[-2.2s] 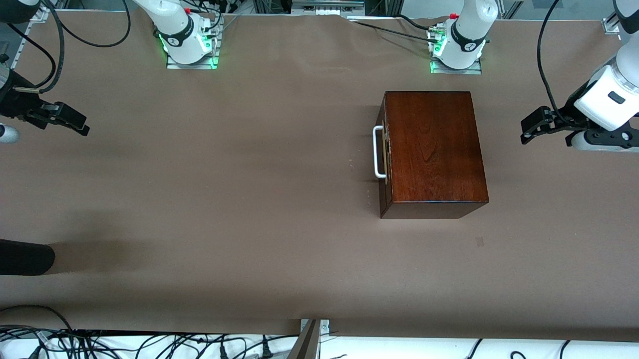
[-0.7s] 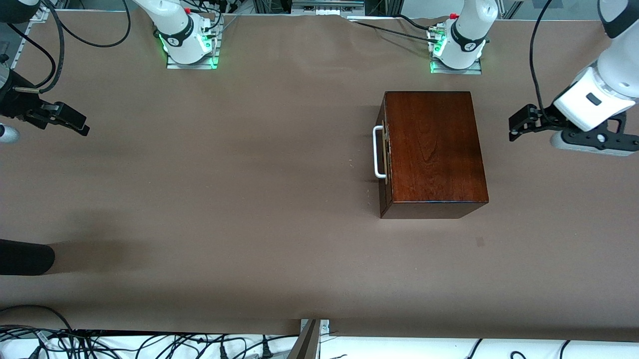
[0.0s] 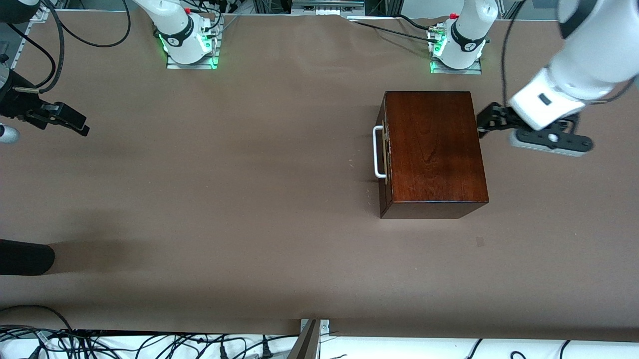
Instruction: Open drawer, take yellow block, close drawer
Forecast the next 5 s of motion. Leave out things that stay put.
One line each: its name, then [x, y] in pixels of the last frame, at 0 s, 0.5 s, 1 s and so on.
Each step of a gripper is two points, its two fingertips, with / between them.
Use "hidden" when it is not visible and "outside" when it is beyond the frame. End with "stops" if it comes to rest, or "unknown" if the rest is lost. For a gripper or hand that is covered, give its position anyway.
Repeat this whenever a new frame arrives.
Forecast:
wooden drawer with white handle: [425, 153] [425, 153] [425, 153] [425, 153] [425, 153] [425, 153] [425, 153] [421, 153] [405, 153] [391, 153] [381, 153]
yellow block: hidden hidden hidden hidden hidden hidden hidden hidden [385, 139] [373, 138] [364, 137]
robot's left gripper: [480, 134]/[519, 141] [399, 129]/[435, 131] [350, 131]/[382, 131] [342, 138]/[370, 137] [347, 150]/[374, 148] [351, 156]/[379, 154] [351, 160]/[379, 158] [345, 162]/[372, 158] [325, 161]/[353, 158] [311, 161]/[338, 157] [303, 159]/[330, 156]

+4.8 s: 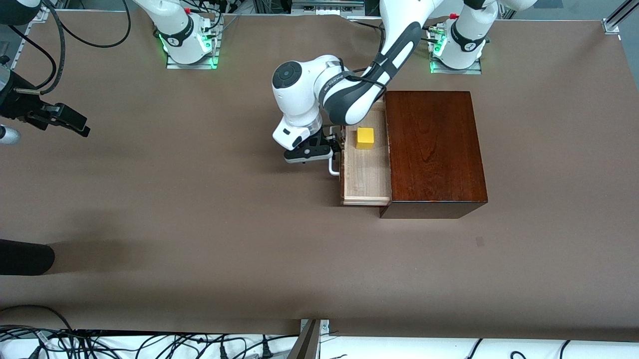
robot's left gripper: [304, 160]/[332, 156] [300, 159]/[327, 155] [301, 147]/[328, 143] [301, 133]/[329, 127] [314, 124]/[347, 115] [373, 125]/[410, 116] [480, 117]/[523, 113] [528, 113]/[570, 113] [527, 114]/[569, 114] [531, 119]/[572, 118] [534, 122]/[575, 121]
robot's right gripper: [48, 127]/[86, 133] [48, 127]/[86, 133] [48, 127]/[86, 134] [48, 128]/[86, 134] [56, 128]/[94, 133] [57, 128]/[95, 133] [122, 127]/[160, 126] [204, 131]/[239, 124] [272, 132]/[306, 121] [299, 132]/[326, 111] [328, 122]/[349, 98]

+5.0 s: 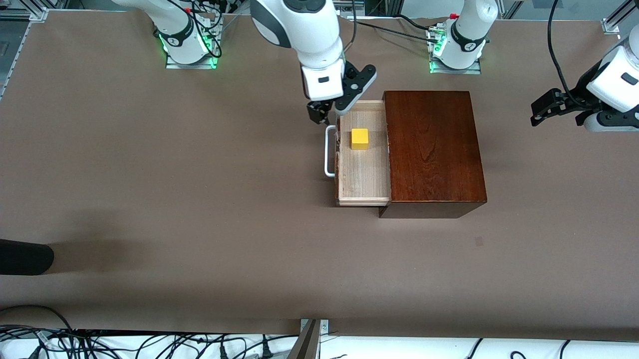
yellow block: [359, 139] [359, 139] [359, 139] [359, 139] [359, 139] [359, 139] [359, 139] [361, 137] [364, 133] [345, 137] [288, 154]
robot's left gripper: [534, 122]/[575, 121] [526, 131]/[566, 131] [527, 138]/[568, 138] stops
robot's right gripper: [326, 122]/[348, 98] [343, 124]/[358, 98] [346, 131]/[357, 106] [348, 138]/[358, 113] [352, 148]/[360, 124] [353, 149]/[360, 126] [354, 149]/[360, 130] [356, 147]/[360, 133] [359, 140]/[363, 126] [338, 145]/[345, 130] [274, 161]/[287, 147]

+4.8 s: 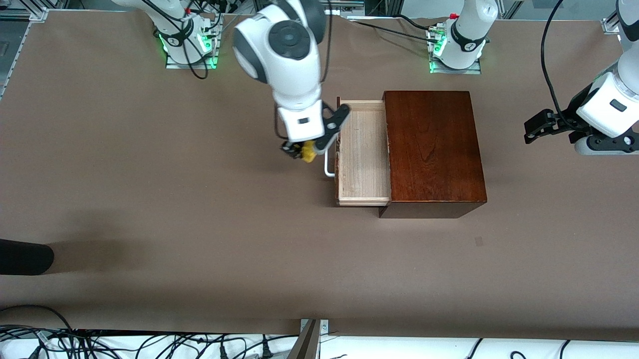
yellow block: [308, 151] [250, 160] [195, 169] [168, 167] [145, 165] [141, 168] [147, 171] [152, 173] [157, 176] [162, 177] [164, 177]
robot's left gripper: [527, 139]/[569, 138] [527, 139]/[568, 138] [526, 139]/[567, 138] [528, 139]/[569, 138] [530, 139]/[571, 139] [529, 141]/[570, 140] [526, 142]/[567, 141] [526, 142]/[567, 141] [526, 142]/[567, 141] [530, 143]/[571, 142] [522, 151]/[562, 149]
robot's right gripper: [297, 156]/[309, 142] [232, 170]/[249, 159] [183, 170]/[201, 163] [151, 168]/[168, 164] [135, 164]/[152, 163] [135, 167]/[151, 168] [142, 170]/[156, 171] [151, 173]/[165, 174] [150, 176]/[168, 177] [154, 180]/[178, 179] [137, 183]/[163, 182]

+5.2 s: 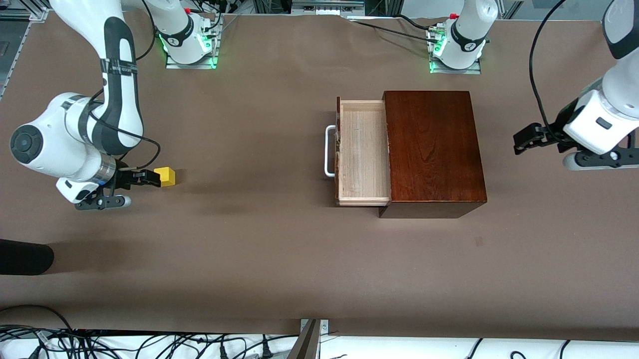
wooden drawer with white handle: [377, 153] [377, 153] [377, 153] [377, 153] [377, 153] [377, 153] [377, 153] [377, 153] [381, 153] [392, 153] [406, 153]
robot's left gripper: [517, 150]/[557, 148] [481, 138]/[521, 136] [404, 132]/[440, 122] [338, 138]/[366, 121] [307, 142]/[328, 122] [306, 144]/[319, 128] [314, 144]/[318, 140] [324, 150]/[325, 150] [330, 156]/[330, 155] [348, 156]/[348, 156] [376, 156]/[376, 156]
robot's right gripper: [130, 186]/[158, 184] [125, 187]/[155, 184] [120, 183]/[152, 181] [89, 170]/[122, 169] [66, 150]/[101, 154] [58, 140]/[94, 145] stops

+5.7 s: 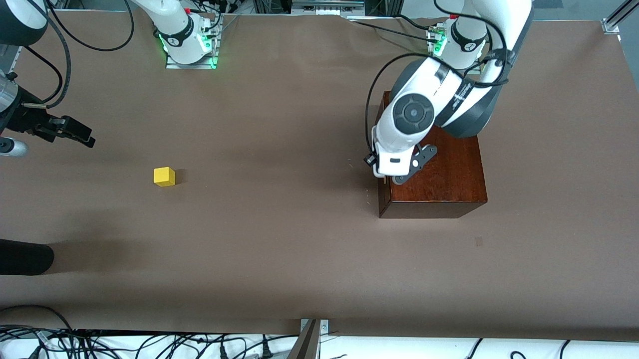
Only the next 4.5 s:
robot's left gripper: [377, 153]/[380, 151] [379, 145]/[403, 131] [471, 130]/[507, 120] [508, 112]/[547, 110] [512, 114]/[552, 113] [520, 119]/[561, 117] [517, 129]/[558, 127] [515, 132]/[557, 131] [526, 134]/[567, 131] [529, 134]/[570, 131]

